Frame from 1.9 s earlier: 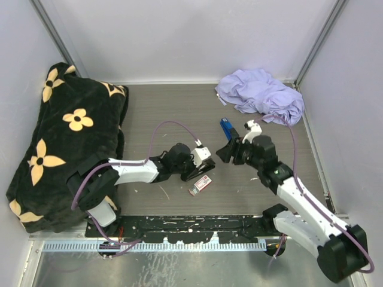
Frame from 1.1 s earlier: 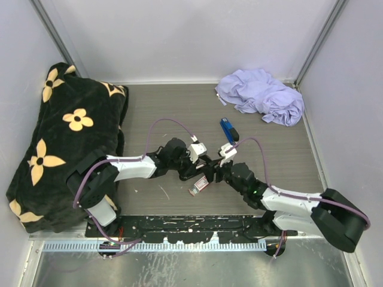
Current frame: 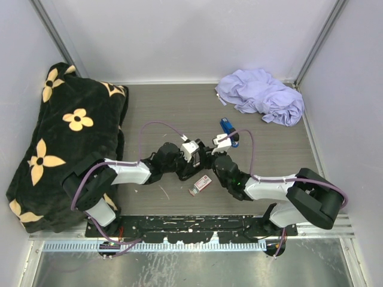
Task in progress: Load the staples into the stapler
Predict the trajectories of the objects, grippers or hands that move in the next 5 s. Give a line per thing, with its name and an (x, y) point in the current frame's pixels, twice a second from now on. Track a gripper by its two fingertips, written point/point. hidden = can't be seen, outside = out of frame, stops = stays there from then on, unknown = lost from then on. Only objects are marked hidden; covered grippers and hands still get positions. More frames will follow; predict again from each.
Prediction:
black stapler: (194, 163) (199, 160) (202, 160) (199, 157) (192, 154) (186, 150) stops
blue stapler: (229, 132) (229, 132) (229, 132) (229, 132) (229, 132) (229, 132) (229, 132) (229, 132) (230, 133) (225, 139) (212, 148)
robot's left gripper: (193, 167)/(195, 170) (192, 167)/(194, 169) (190, 167)/(192, 169) (183, 163)/(186, 165) (171, 161)/(180, 165) (165, 164)/(180, 166) (175, 169)/(189, 171) (168, 161)/(184, 163) (159, 153)/(175, 156) (167, 157)/(181, 163) (180, 162)/(193, 169)
robot's right gripper: (200, 150)/(210, 148) (215, 139)/(224, 140) (221, 139)/(230, 141) (214, 131)/(226, 133) (226, 129)/(240, 131) (230, 133)/(244, 134) (229, 134)/(243, 134) (230, 134)/(240, 133) (230, 134)/(236, 133) (225, 139)/(232, 139) (209, 147)/(215, 149)

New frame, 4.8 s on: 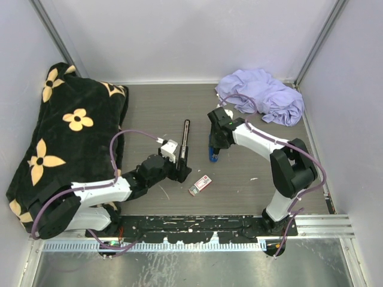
robot's left gripper: (177, 161)/(191, 169) (183, 162)/(197, 168) (200, 151)/(217, 155) (203, 153)/(211, 155) (205, 157)/(210, 160) (197, 152)/(207, 165) (174, 138)/(188, 146) (162, 141)/(176, 148) (161, 145)/(175, 151) (167, 147)/(179, 154) (172, 145)/(183, 153)
robot's right gripper: (213, 146)/(219, 147) (205, 143)/(216, 146) (238, 132)/(250, 138) (242, 135)/(254, 141) (239, 139)/(250, 143) (230, 144)/(242, 144) (213, 145)/(223, 142) (204, 159)/(215, 156) (198, 159)/(209, 158) (199, 147)/(209, 142) (195, 149)/(201, 138)

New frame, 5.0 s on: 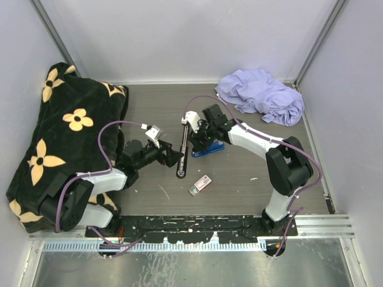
blue stapler: (208, 149) (208, 149) (208, 151) (208, 153) (208, 152) (208, 152) (209, 152) (210, 153) (213, 152) (215, 150) (217, 148)
robot's left gripper: (172, 145)/(183, 153) (172, 146)/(183, 154) (174, 146)/(185, 154) (177, 147)/(186, 154) (188, 148)/(193, 155) (194, 146)/(199, 154) (197, 145)/(201, 153) (198, 148)/(201, 153) (198, 147)/(201, 152) (195, 148)/(198, 152) (194, 151)/(196, 154)
robot's right gripper: (195, 149)/(200, 138) (194, 154)/(197, 143) (195, 151)/(197, 144) (195, 151)/(196, 146) (198, 146)/(200, 140) (198, 146)/(199, 140) (198, 149)/(199, 143) (198, 151)/(199, 145) (206, 145)/(208, 139) (218, 138)/(220, 132) (218, 133)/(221, 127)

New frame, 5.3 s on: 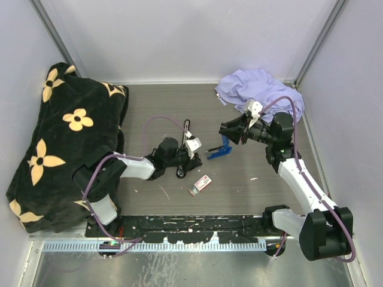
blue stapler: (220, 147) (219, 147) (220, 147) (220, 149) (218, 150) (218, 151) (218, 151) (216, 153) (213, 155) (210, 156) (208, 157)
robot's left gripper: (200, 160)/(202, 163) (199, 142)/(204, 148) (210, 143)/(216, 152) (217, 143)/(222, 153) (220, 141)/(225, 152) (222, 143)/(226, 154) (225, 146)/(228, 159) (228, 142)/(231, 153) (229, 146)/(230, 150) (223, 146)/(225, 150) (222, 147)/(224, 150)
robot's right gripper: (220, 130)/(223, 124) (219, 132)/(222, 126) (218, 133)/(221, 127) (217, 134)/(219, 128) (216, 135)/(219, 129) (216, 137)/(218, 130) (216, 137)/(218, 131) (216, 138)/(217, 131) (215, 138)/(217, 130) (215, 131)/(221, 121) (220, 132)/(231, 131)

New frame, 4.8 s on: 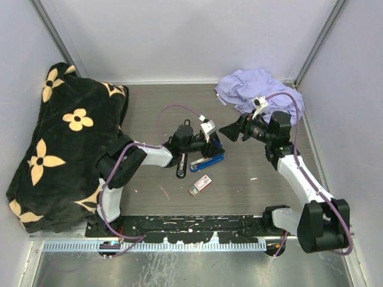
robot's left gripper: (222, 147)/(224, 150) (220, 149)/(222, 152) (219, 149)/(221, 153) (218, 147)/(222, 155) (211, 153)/(216, 162) (211, 156)/(213, 159) stops
robot's right gripper: (220, 129)/(229, 125) (216, 134)/(226, 134) (214, 134)/(224, 136) (217, 131)/(228, 133) (223, 129)/(235, 133) (231, 135)/(244, 141) (214, 148)/(226, 146) (211, 154)/(224, 148) (209, 151)/(222, 146) (215, 142)/(229, 141) (225, 140)/(241, 144)

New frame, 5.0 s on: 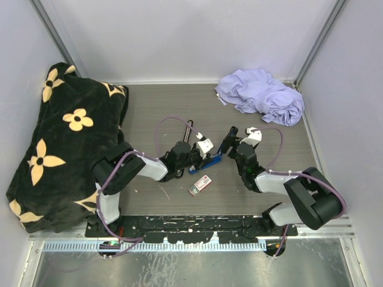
blue stapler: (214, 154) (219, 157) stops
robot's left gripper: (211, 157)/(213, 159) (212, 159)/(214, 162) (209, 161)/(215, 171) (206, 143)/(218, 156) (144, 134)/(164, 138) (131, 149)/(151, 148) (126, 152)/(147, 151) (125, 151)/(145, 149) stops
robot's right gripper: (226, 140)/(241, 144) (240, 144)/(253, 152) (234, 149)/(247, 155) (239, 141)/(255, 148) (205, 159)/(220, 155) (189, 182)/(200, 174) (188, 188)/(196, 181) (188, 189)/(194, 184) stops

